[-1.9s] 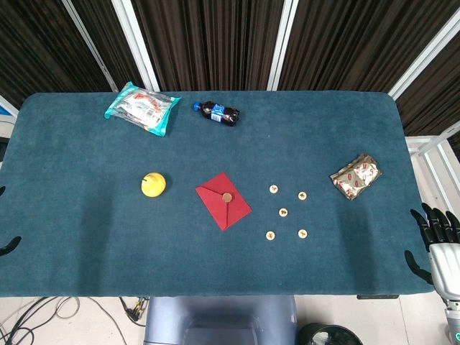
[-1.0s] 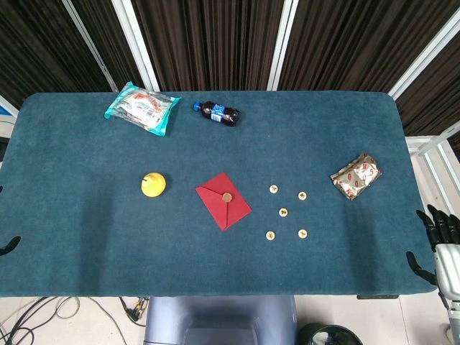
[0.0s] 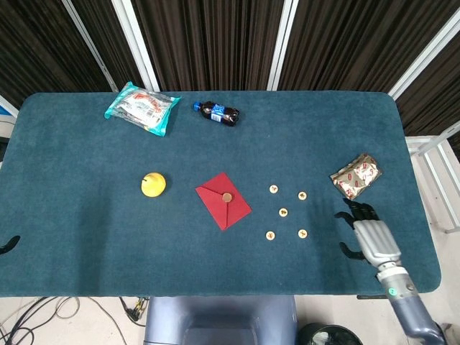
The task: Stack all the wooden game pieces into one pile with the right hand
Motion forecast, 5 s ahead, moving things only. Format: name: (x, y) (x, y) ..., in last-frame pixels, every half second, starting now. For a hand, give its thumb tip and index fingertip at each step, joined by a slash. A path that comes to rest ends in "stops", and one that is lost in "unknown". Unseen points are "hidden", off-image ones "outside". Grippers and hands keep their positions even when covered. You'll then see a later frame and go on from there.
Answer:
round wooden game piece: (303, 196) (303, 196) (303, 196) (303, 196) (303, 196) (302, 196) (301, 196) (293, 206) (288, 210) stops
right robot hand: (341, 244)/(336, 216) (320, 213)/(315, 188) (313, 203)/(310, 183) (306, 202)/(304, 187) (304, 202)/(303, 189) (304, 202)/(303, 190) (303, 201)/(302, 190) (296, 211)/(294, 201) (291, 215)/(288, 205) stops

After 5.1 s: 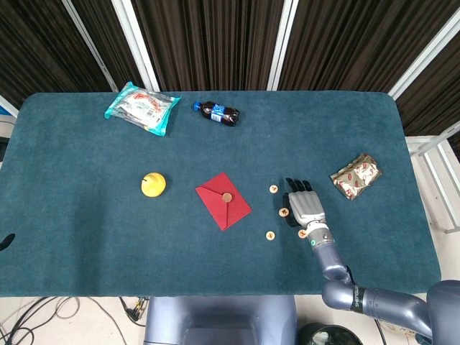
round wooden game piece: (274, 189) (274, 189) (274, 189) (274, 189) (274, 189) (274, 189) (274, 189) (273, 190) (274, 190) (274, 191) (283, 201)
right robot hand: (287, 217)/(285, 206) (286, 217)/(283, 203) (284, 217)/(281, 196) (279, 203)/(275, 182) (275, 196)/(272, 177) (276, 196)/(274, 181) (276, 195)/(274, 183) (275, 195)/(274, 184) (275, 196)/(274, 185) (276, 197)/(275, 185) (285, 207)/(283, 195)

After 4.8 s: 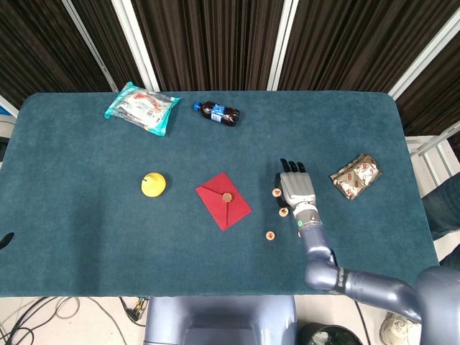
round wooden game piece: (277, 193) (290, 211) (287, 212) stops
right robot hand: (278, 198)/(277, 187) (293, 216)/(290, 205) (289, 218)/(287, 206) (287, 217)/(284, 206) (285, 216)/(282, 205) (286, 216)/(284, 204) (288, 216)/(285, 204) (288, 216)/(285, 204) (286, 216)/(284, 203) (281, 218)/(276, 198) (275, 232)/(266, 212)

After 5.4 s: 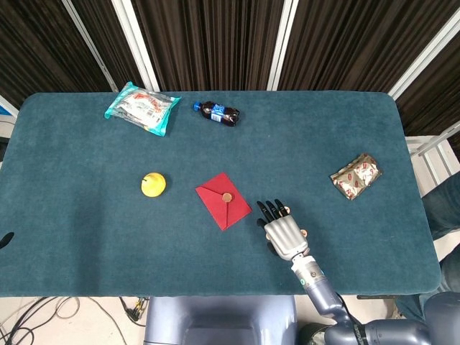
round wooden game piece: (270, 235) (270, 235) (270, 235) (270, 235) (270, 235) (270, 235) (270, 236) (271, 237) (274, 226) (284, 211) (286, 209)
right robot hand: (270, 244)/(259, 224) (272, 242)/(263, 223) (274, 241)/(267, 225) (274, 241)/(268, 227) (273, 241)/(267, 228) (273, 241)/(267, 229) (273, 241)/(267, 230) (273, 242)/(267, 231) (277, 232)/(271, 220) (287, 217)/(283, 205) (288, 215)/(284, 203)

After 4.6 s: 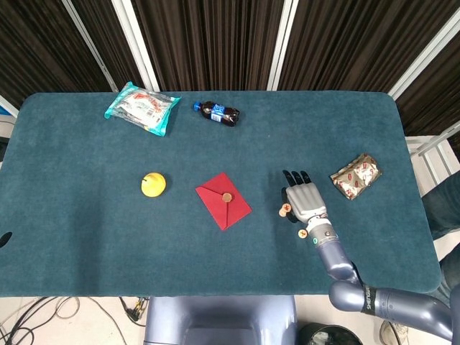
right robot hand: (289, 213)/(285, 202) (287, 215)/(284, 203) (288, 215)/(284, 203) (289, 215)/(285, 203) (289, 216)/(285, 203) (289, 215)/(284, 203) (288, 214)/(283, 198) (302, 221)/(297, 201) (308, 235)/(304, 213) (305, 242)/(301, 222) (305, 241)/(303, 226)

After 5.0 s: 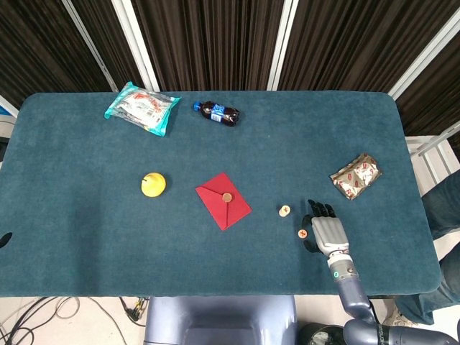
round wooden game piece: (303, 234) (303, 234) (303, 234) (302, 235) (301, 229) (295, 218) (286, 208) stops
right robot hand: (305, 241)/(303, 226) (304, 241)/(303, 228) (304, 240)/(303, 228) (303, 240)/(302, 229) (302, 235)/(301, 224) (295, 224)/(294, 213) (287, 214)/(285, 203) stops

